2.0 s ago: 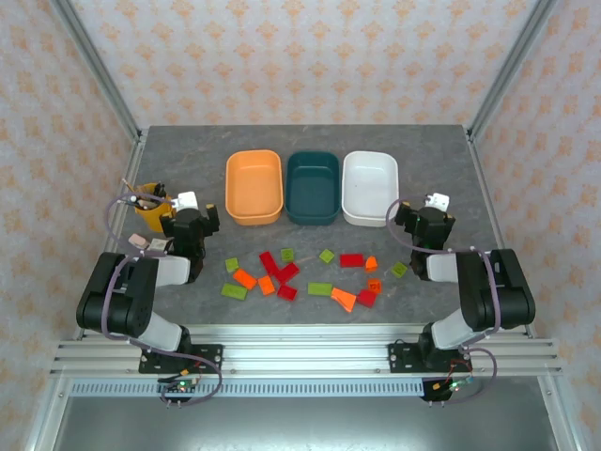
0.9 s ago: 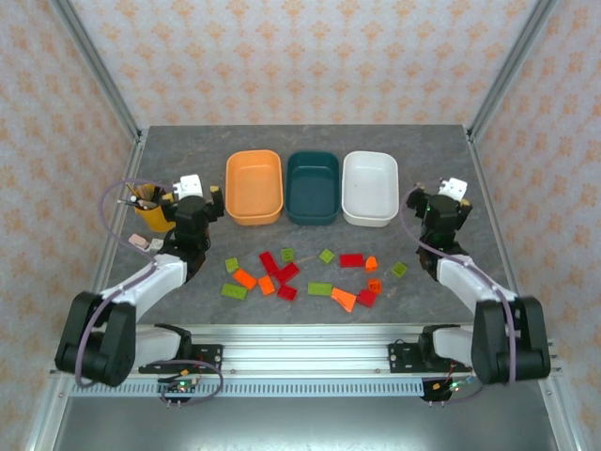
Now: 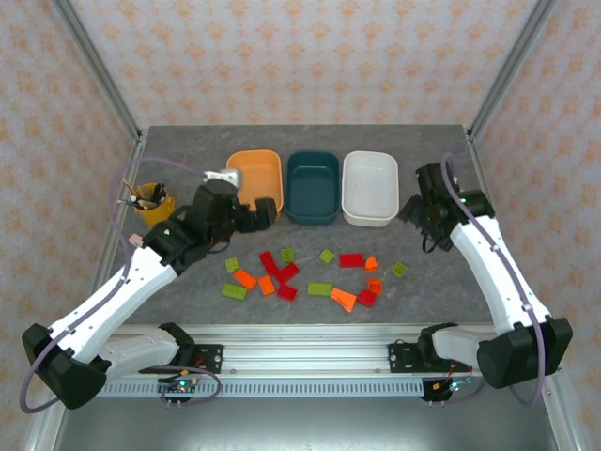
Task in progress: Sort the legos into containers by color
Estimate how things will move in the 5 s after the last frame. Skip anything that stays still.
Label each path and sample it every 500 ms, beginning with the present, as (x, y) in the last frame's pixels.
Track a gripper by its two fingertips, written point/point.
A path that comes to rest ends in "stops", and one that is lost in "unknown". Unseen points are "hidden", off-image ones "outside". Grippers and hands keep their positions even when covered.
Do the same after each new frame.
small green square brick: (399, 270) (399, 270) (397, 270) (386, 245) (375, 221) (364, 196) stops
robot's left gripper: (234, 206)/(269, 203) (273, 247)/(306, 254) (280, 249)/(313, 257) (281, 227)/(315, 230) (282, 183)/(315, 177) (277, 191)/(309, 184) (242, 235)/(273, 223) (244, 263)/(269, 251) (256, 262)/(274, 253) (261, 263)/(273, 257) (260, 241)/(270, 237)
robot's right gripper: (412, 216)/(440, 235) (389, 261)/(410, 275) (392, 267)/(404, 275) (389, 219)/(398, 225) (365, 193)/(374, 197) (358, 191)/(374, 198) (340, 169)/(363, 176) (319, 245)/(349, 246) (318, 245)/(347, 246) (317, 246)/(346, 247) (316, 226)/(345, 229)

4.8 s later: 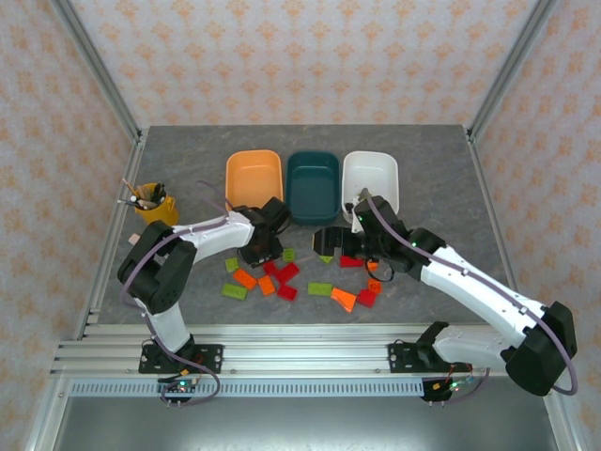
long red brick: (269, 265) (264, 237) (260, 209) (258, 198) hidden hidden (258, 198) stops
small orange wedge brick: (371, 264) (371, 264) (371, 264) (371, 264) (371, 264) (370, 264) (370, 264) hidden hidden (313, 199) (313, 199)
robot's left gripper: (260, 261)/(270, 257) (250, 191)/(260, 187) (249, 194)/(261, 190) (244, 187)/(266, 180) (275, 224)/(302, 225) (266, 235)/(293, 238) (267, 235)/(294, 238) (260, 218)/(288, 214) (238, 191)/(263, 178) (232, 203)/(258, 190) (215, 226)/(242, 213)
robot's right gripper: (317, 242)/(346, 244) (311, 194)/(341, 201) (318, 184)/(348, 197) (365, 231)/(391, 247) (375, 242)/(385, 262) (368, 254)/(374, 273) (367, 257)/(370, 268) (356, 227)/(362, 234) (305, 195)/(312, 199) (302, 191)/(317, 199) (306, 170)/(326, 177)

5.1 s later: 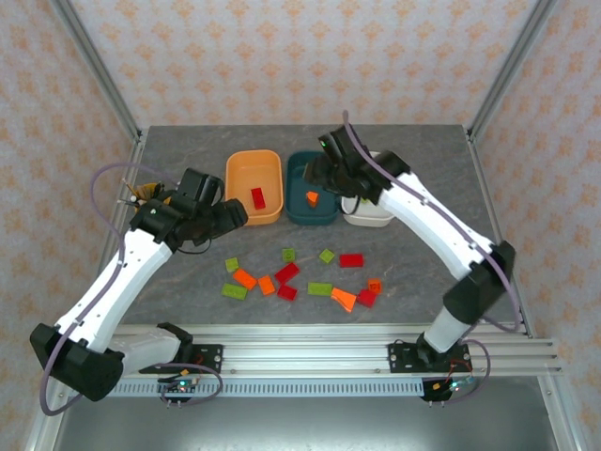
orange square brick: (374, 286) (374, 286) (374, 286) (374, 286) (374, 286) (374, 286) (374, 286) (374, 286) (362, 252) (316, 213) (303, 206)
robot's left gripper: (213, 229)/(239, 216) (214, 259)/(240, 247) (224, 279)/(247, 266) (224, 281)/(245, 266) (234, 287)/(256, 273) (253, 286)/(276, 275) (261, 281)/(285, 271) (264, 279)/(288, 269) (262, 251)/(286, 240) (241, 208)/(263, 192) (242, 213)/(264, 197)
robot's right gripper: (313, 174)/(333, 181) (336, 225)/(357, 228) (335, 259)/(356, 259) (328, 272)/(347, 265) (339, 286)/(358, 278) (365, 276)/(387, 280) (365, 284)/(385, 286) (368, 282)/(380, 283) (359, 244)/(369, 246) (307, 198)/(316, 199) (298, 197)/(312, 200)

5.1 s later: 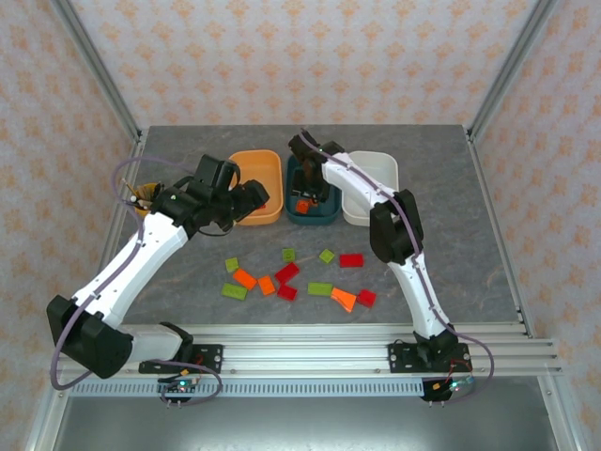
long red brick: (258, 198) (258, 198) (258, 198) (258, 198) (258, 198) (258, 198) hidden hidden (243, 202) stops
long red brick: (286, 273) (286, 273) (286, 273) (286, 273) (286, 274) (284, 255) (277, 218) (272, 203) (267, 188) stops
robot's left gripper: (241, 214)/(263, 198) (231, 221)/(253, 205) (266, 261)/(290, 264) (276, 270)/(296, 281) (281, 269)/(297, 279) (284, 266)/(293, 271) (248, 190)/(259, 190) (240, 202)/(250, 201) (235, 193)/(254, 190) (188, 204)/(213, 190) (151, 279)/(176, 262)
robot's right gripper: (297, 195)/(313, 199) (300, 174)/(319, 176) (333, 269)/(355, 270) (339, 274)/(361, 276) (340, 272)/(362, 276) (342, 271)/(363, 275) (314, 224)/(336, 231) (289, 196)/(310, 203) (292, 204)/(314, 209) (243, 253)/(266, 244) (222, 267)/(245, 261)

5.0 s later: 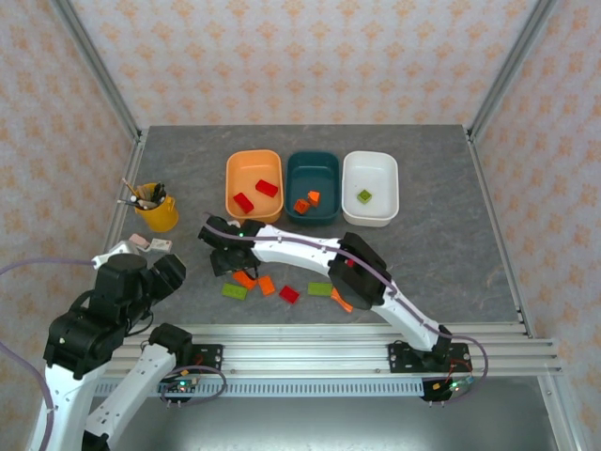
robot's left gripper: (151, 279)/(176, 262) (154, 289)/(179, 272) (163, 294)/(187, 277) (212, 260)/(231, 243) (266, 230)/(287, 218) (267, 224)/(289, 212) (246, 227)/(270, 217) (230, 248)/(254, 239) (221, 273)/(242, 260) (228, 276)/(246, 262) (235, 280)/(251, 267)
robot's right gripper: (222, 267)/(245, 261) (228, 265)/(240, 262) (236, 261)/(245, 259) (307, 187)/(316, 189) (359, 193)/(367, 196) (351, 202)/(365, 209) (356, 172)/(374, 180) (337, 224)/(357, 226) (286, 266)/(305, 261) stops

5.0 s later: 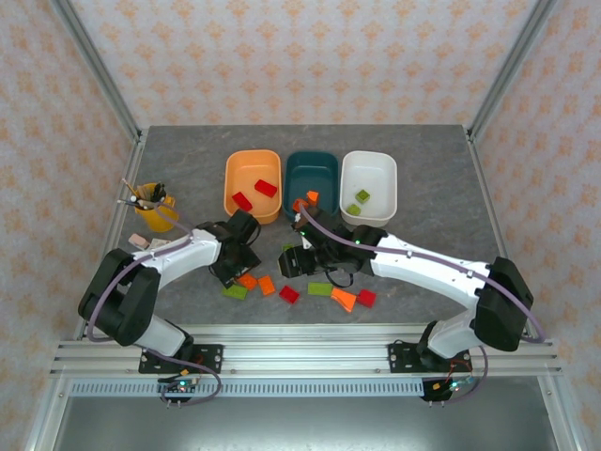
long orange brick: (246, 279) (254, 275) (253, 278) (253, 277) (267, 262) (291, 236) (315, 210) (321, 205) stops
robot's left gripper: (234, 280)/(251, 267) (247, 272)/(261, 263) (243, 275)/(265, 270) (248, 275)/(259, 274) (246, 248)/(257, 247) (295, 185)/(305, 183) (318, 198)/(327, 198) (308, 192)/(326, 192) (222, 224)/(247, 215) (141, 295)/(164, 273) (135, 300)/(158, 278)
robot's right gripper: (284, 266)/(303, 262) (288, 264)/(308, 260) (294, 263)/(314, 259) (298, 261)/(321, 258) (317, 237)/(341, 241) (351, 182)/(369, 199) (353, 175)/(368, 195) (353, 185)/(371, 202) (280, 253)/(303, 245) (227, 300)/(246, 281) (230, 301)/(245, 285)

